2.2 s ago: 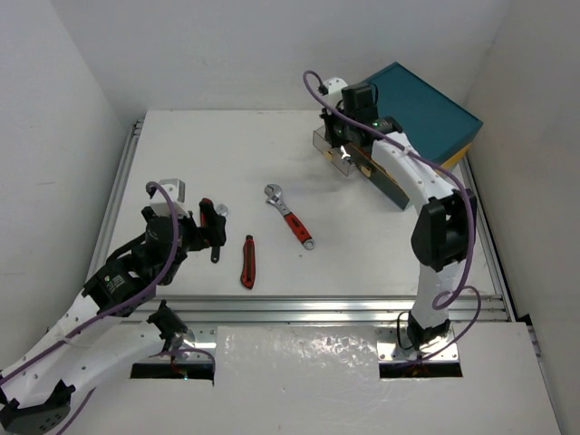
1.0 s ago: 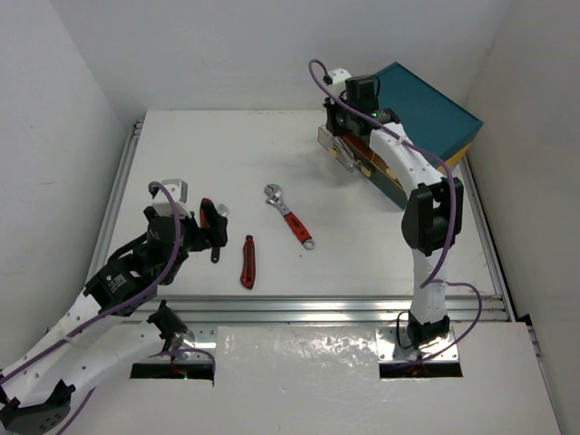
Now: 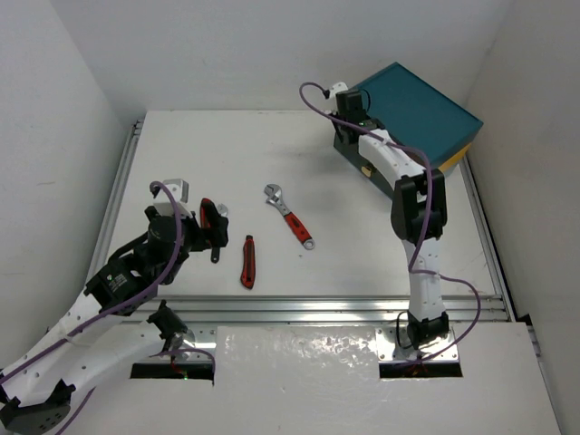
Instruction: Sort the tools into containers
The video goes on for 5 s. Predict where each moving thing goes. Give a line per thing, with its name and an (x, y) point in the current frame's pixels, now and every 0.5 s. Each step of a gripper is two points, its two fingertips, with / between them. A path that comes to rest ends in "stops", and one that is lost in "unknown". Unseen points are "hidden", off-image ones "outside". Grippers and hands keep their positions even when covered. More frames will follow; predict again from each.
small clear drawer with yellow housing: hidden (394, 171) (394, 171) (394, 171) (394, 171) (394, 171) (392, 174) (385, 181) (379, 187) stops
robot's left gripper: (193, 221)/(228, 219) (193, 221)/(228, 220) (196, 221)/(230, 221) (197, 220)/(231, 222) (196, 221)/(230, 222) (196, 221)/(230, 222) (196, 220)/(230, 222) (195, 220)/(229, 222) (196, 220)/(230, 221) (167, 222)/(200, 209) (133, 225)/(162, 204)
robot's right gripper: (350, 129)/(350, 129) (333, 160)/(360, 147) (378, 193)/(396, 175) (383, 165)/(385, 150) (380, 174)/(390, 163) (388, 186)/(398, 175) (383, 186)/(391, 179) (364, 197)/(375, 190) (341, 206)/(367, 193) (287, 204)/(319, 193) (232, 258)/(257, 248)

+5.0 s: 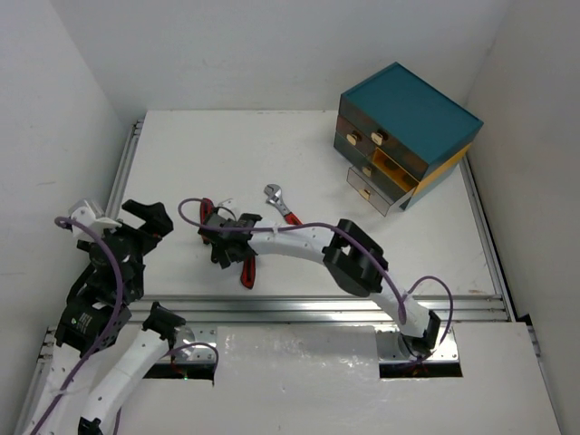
red utility knife: (248, 263) (252, 261) (345, 168) hidden (381, 182) (381, 182) (381, 182) hidden (381, 182) stops
red utility knife: (206, 220) (206, 220) (206, 220) (206, 220) (206, 220) (206, 220) (198, 220) (223, 222) (275, 227) (295, 222) (380, 165)
robot's left gripper: (133, 225)/(162, 204) (142, 220)/(172, 202) (176, 213)/(208, 203) (189, 212)/(221, 203) (182, 208)/(209, 192) (195, 225)/(213, 214) (197, 229)/(203, 224) (225, 225)/(231, 221) (275, 230)/(279, 230) (267, 215)/(288, 216) (222, 212)/(253, 214)
robot's right gripper: (232, 258)/(257, 248) (245, 263)/(248, 262) (332, 160)/(340, 156) (379, 158)/(386, 155) (355, 157)/(388, 149) (330, 203)/(357, 192) (318, 209)/(342, 196) (290, 225)/(304, 216) (272, 196)/(292, 196) (277, 202)/(280, 202) (380, 137)/(386, 136)

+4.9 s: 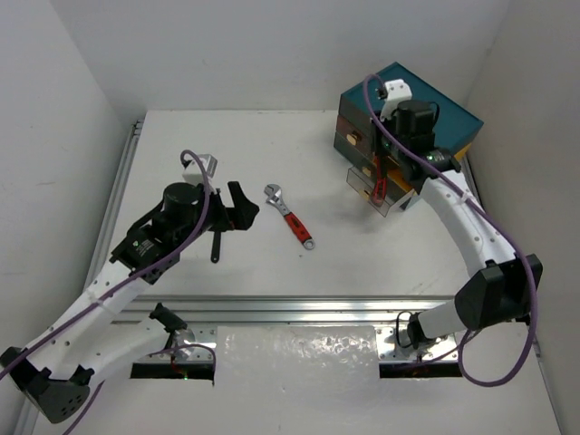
small clear drawer with yellow housing: (379, 187) (379, 187) (379, 187) (379, 187) (387, 179) (394, 171) stops
wide clear drawer: (372, 171) (372, 171) (372, 171) (372, 171) (372, 171) (372, 171) (372, 171) (372, 171) (370, 172) (365, 177) (354, 185)
red utility knife: (380, 161) (380, 178) (374, 186) (374, 188) hidden hidden hidden hidden hidden hidden hidden
robot's left gripper: (226, 207)/(257, 207) (219, 221)/(250, 224) stops
robot's right gripper: (369, 137)/(374, 136) (380, 162)/(397, 158) (352, 166)/(359, 163) (356, 195)/(356, 195) (390, 168)/(390, 168) (345, 179)/(356, 169) (354, 177)/(363, 159) (365, 177)/(371, 168) (360, 174)/(362, 173) (340, 188)/(344, 186) (309, 203)/(331, 192)

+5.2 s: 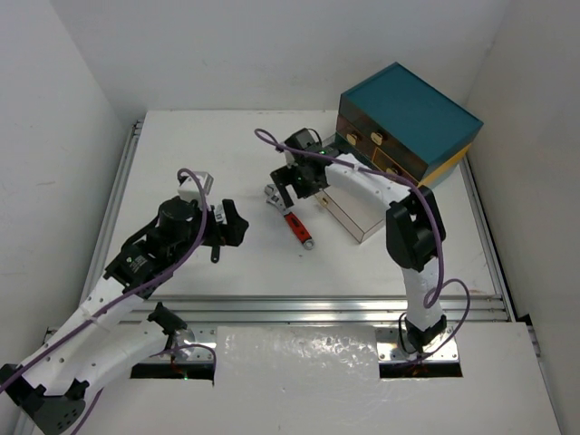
red-handled adjustable wrench: (289, 216) (289, 216) (289, 218) (288, 220) (309, 202) (356, 177) (349, 197) stops
black-handled adjustable wrench: (217, 233) (217, 233) (217, 233) (217, 233) (217, 233) (217, 233) (217, 233) (219, 232) (231, 227) (260, 236) (268, 236)
robot's left gripper: (215, 219)/(246, 223) (210, 218)/(242, 220) (210, 218)/(241, 220) (209, 218)/(241, 220) (210, 218)/(241, 220) (210, 218)/(242, 220) (207, 224)/(236, 213) (212, 231)/(234, 222) (231, 223)/(233, 222) (258, 229)/(261, 228) (266, 228)/(269, 227)
robot's right gripper: (288, 205)/(312, 192) (271, 214)/(292, 202) (283, 211)/(284, 211) (280, 222)/(283, 220) (290, 190)/(294, 188) (349, 164)/(356, 160) (329, 173)/(355, 161) (312, 226)/(337, 211) (290, 243)/(303, 228) (276, 245)/(294, 240) (260, 251)/(268, 250)

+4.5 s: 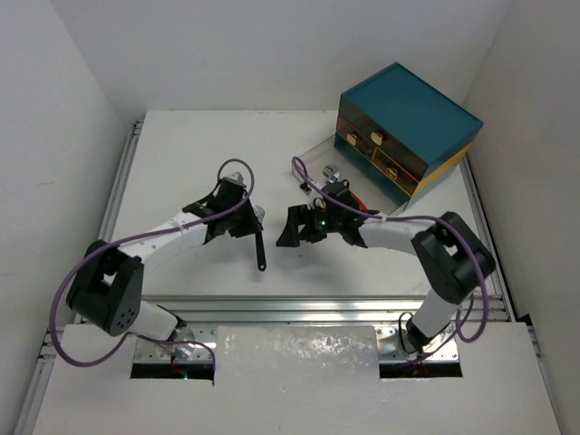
wide clear drawer: (350, 188) (350, 188) (350, 188) (350, 188) (350, 188) (350, 188) (360, 181) (369, 173) stops
black-handled adjustable wrench: (259, 237) (267, 236) (289, 228) (344, 188) (337, 201) (333, 205) hidden hidden hidden hidden hidden
robot's left gripper: (257, 230)/(260, 229) (266, 228)/(269, 227) (227, 211)/(255, 199) (198, 218)/(231, 215) (196, 221)/(230, 218) (192, 219)/(226, 216) (191, 218)/(224, 215) (190, 218)/(224, 215) (190, 218)/(223, 215) (162, 214)/(195, 202) (150, 215)/(184, 205)
robot's right gripper: (277, 244)/(295, 239) (260, 250)/(271, 250) (287, 229)/(287, 229) (346, 192)/(346, 192) (340, 188)/(347, 185) (318, 214)/(318, 214) (336, 193)/(336, 193) (362, 169)/(362, 169) (366, 175)/(366, 175) (345, 198)/(379, 186) (384, 244)/(420, 238)

